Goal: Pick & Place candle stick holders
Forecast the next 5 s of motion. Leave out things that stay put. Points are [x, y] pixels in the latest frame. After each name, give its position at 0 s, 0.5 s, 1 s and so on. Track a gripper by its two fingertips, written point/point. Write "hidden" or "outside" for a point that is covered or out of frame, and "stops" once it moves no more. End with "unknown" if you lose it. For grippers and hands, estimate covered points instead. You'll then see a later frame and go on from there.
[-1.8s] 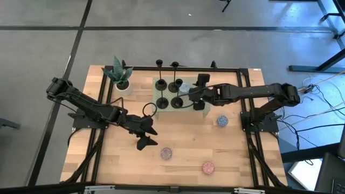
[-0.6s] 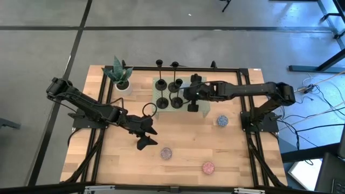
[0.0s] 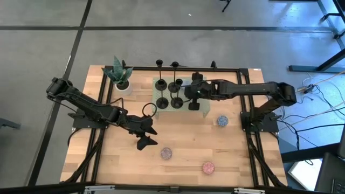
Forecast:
robot's right gripper: [185, 91]/[185, 91] [192, 105]/[192, 104] [193, 129]/[193, 120] [222, 125]/[226, 116] [224, 123]/[227, 114] [226, 121]/[229, 113] [222, 127]/[224, 119] [220, 125]/[222, 116] [219, 125]/[221, 117] [220, 125]/[221, 117] [217, 124]/[218, 115]

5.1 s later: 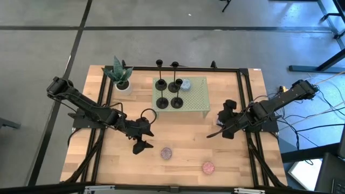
robot's right gripper: [217, 124]/[218, 115] [217, 129]/[219, 118] [214, 131]/[215, 120] [210, 130]/[211, 119] [225, 128]/[229, 118] [222, 126]/[227, 117] [218, 121]/[224, 113] [218, 120]/[224, 113] [219, 123]/[225, 116] [218, 124]/[224, 116] [217, 127]/[221, 118]

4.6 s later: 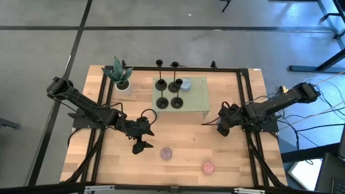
dark blue patterned candle tin: hidden hidden hidden [222, 122] [222, 122] [222, 123] [211, 122] [197, 111] [189, 101] stops
robot's right gripper: [218, 125]/[223, 117] [217, 127]/[222, 118] [219, 127]/[224, 118] [218, 126]/[224, 118] [219, 128]/[225, 119] [218, 129]/[223, 121] [207, 130]/[211, 120] [192, 111]/[197, 100] [186, 105]/[191, 95] stops

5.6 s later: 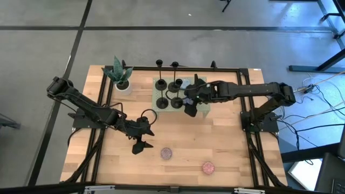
robot's left gripper: [154, 136]/[153, 146] [154, 136]/[153, 146] [155, 132]/[155, 143] [159, 130]/[158, 141] [168, 146]/[164, 157] stops
robot's right gripper: [183, 104]/[188, 92] [195, 122]/[199, 110] [196, 146]/[199, 133] [195, 151]/[197, 138] [192, 145]/[195, 132] [191, 145]/[195, 133] [191, 145]/[195, 133] [191, 145]/[194, 132] [191, 145]/[194, 132] [191, 145]/[194, 132] [190, 141]/[194, 128]

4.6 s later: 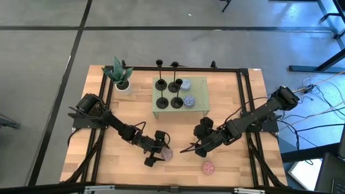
purple patterned candle tin: [167, 154] [168, 153] [171, 151] [176, 147] [182, 144] [184, 140] [185, 137] [186, 136] [186, 135] [187, 135] [193, 135]
robot's left gripper: [169, 149]/[165, 160] [170, 147]/[166, 158] [171, 147]/[168, 156] [183, 143]/[179, 154] [183, 139]/[180, 150] [185, 134]/[183, 145] [186, 133]/[184, 144] [186, 129]/[186, 140] [186, 129]/[185, 141] [183, 125]/[184, 137] [168, 115]/[174, 126]
robot's right gripper: [191, 143]/[194, 131] [190, 141]/[194, 128] [188, 138]/[194, 126] [186, 144]/[193, 135] [191, 144]/[194, 135] [187, 143]/[190, 137] [185, 138]/[189, 133] [185, 138]/[188, 132] [185, 137]/[188, 132] [186, 138]/[188, 133] [190, 140]/[191, 136]

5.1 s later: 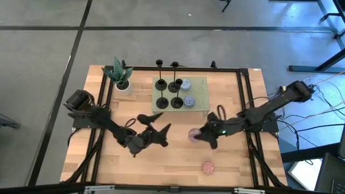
purple patterned candle tin: [195, 135] [202, 112] [203, 101] [201, 103] [201, 102] [201, 101] [200, 98] [200, 95] [201, 89] stops
robot's left gripper: [164, 114]/[171, 124] [148, 109]/[157, 120] stops
robot's right gripper: [194, 137]/[194, 132] [206, 104]/[209, 101] [201, 103]/[205, 100] [198, 104]/[202, 102] [199, 105]/[203, 102] [199, 103]/[202, 99] [199, 100]/[203, 96] [198, 99]/[204, 94] [200, 97]/[205, 91] [201, 101]/[205, 96] [201, 101]/[205, 95]

